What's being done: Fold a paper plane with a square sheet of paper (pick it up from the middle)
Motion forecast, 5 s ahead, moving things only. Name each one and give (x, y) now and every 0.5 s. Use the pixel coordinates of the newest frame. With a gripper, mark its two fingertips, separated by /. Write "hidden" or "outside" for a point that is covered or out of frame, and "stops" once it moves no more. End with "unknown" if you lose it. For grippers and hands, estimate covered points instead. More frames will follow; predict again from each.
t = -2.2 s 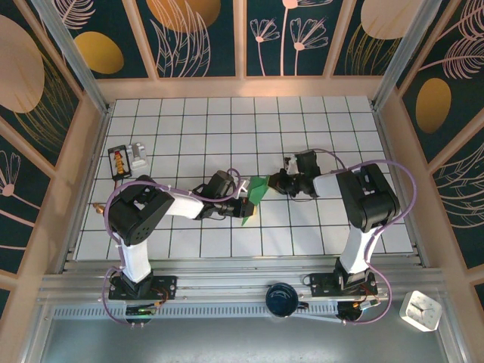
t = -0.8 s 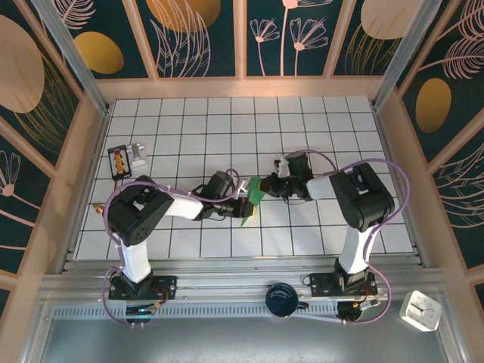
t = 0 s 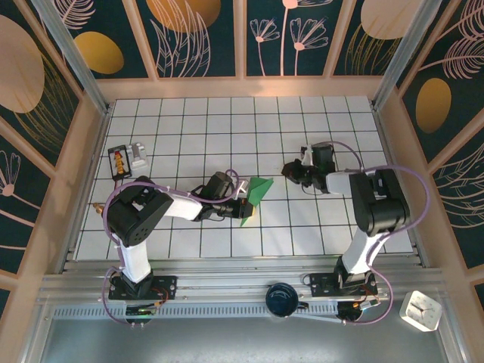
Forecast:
robot's left gripper: (254, 212)/(254, 212) (254, 212)/(254, 212) (254, 212)/(254, 212) (254, 213)/(254, 213) (254, 212)/(254, 212) (252, 212)/(254, 212) (251, 209)/(252, 209) (248, 212)/(248, 212) (248, 213)/(248, 213) (248, 213)/(248, 213) (236, 193)/(242, 192)
robot's right gripper: (282, 168)/(283, 168) (250, 192)/(250, 192) (254, 196)/(254, 196) (269, 181)/(269, 181) (283, 169)/(283, 169) (261, 183)/(262, 183) (252, 188)/(252, 188) (247, 191)/(248, 191) (259, 183)/(259, 183) (274, 171)/(274, 171) (263, 179)/(267, 179)

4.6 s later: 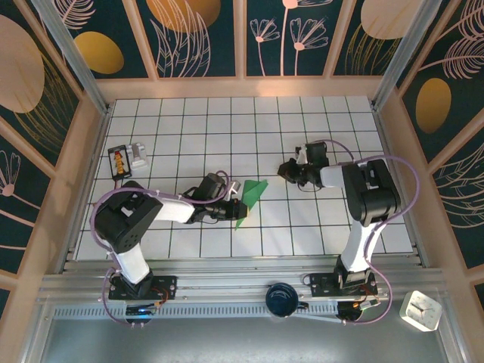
green paper plane: (250, 198) (249, 199) (250, 200) (252, 200) (252, 200) (251, 200) (255, 202) (257, 202) (255, 201) (258, 203) (262, 205)
robot's left gripper: (247, 212)/(249, 212) (233, 192)/(238, 190) (240, 197)/(243, 196) (247, 197)/(250, 196) (249, 198)/(251, 197) (231, 187)/(237, 185) (229, 192)/(234, 190) (228, 192)/(233, 190) (229, 195)/(235, 192) (235, 200)/(241, 196) (250, 204)/(254, 201)
robot's right gripper: (278, 169)/(279, 169) (257, 185)/(262, 186) (257, 194)/(263, 195) (258, 193)/(263, 195) (260, 194)/(267, 196) (244, 189)/(261, 192) (252, 193)/(267, 195) (261, 194)/(266, 195) (260, 186)/(260, 186) (269, 196)/(269, 196) (270, 196)/(270, 196)

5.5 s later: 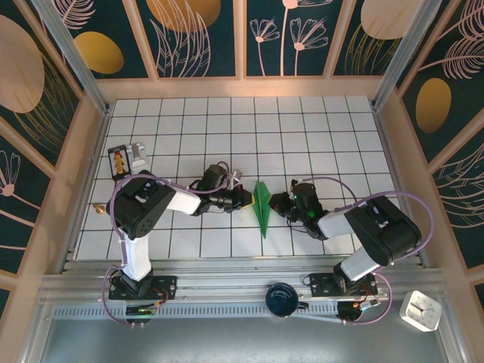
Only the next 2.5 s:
green paper plane: (262, 205) (257, 196) stops
robot's left gripper: (256, 200)/(256, 200) (245, 194)/(245, 194) (239, 192)/(242, 191) (200, 159)/(215, 155) (134, 160)/(161, 154) (127, 171)/(153, 165)
robot's right gripper: (270, 196)/(270, 196) (272, 193)/(272, 193) (269, 187)/(271, 189) (292, 151)/(309, 156) (335, 166)/(361, 174) (336, 163)/(362, 169)

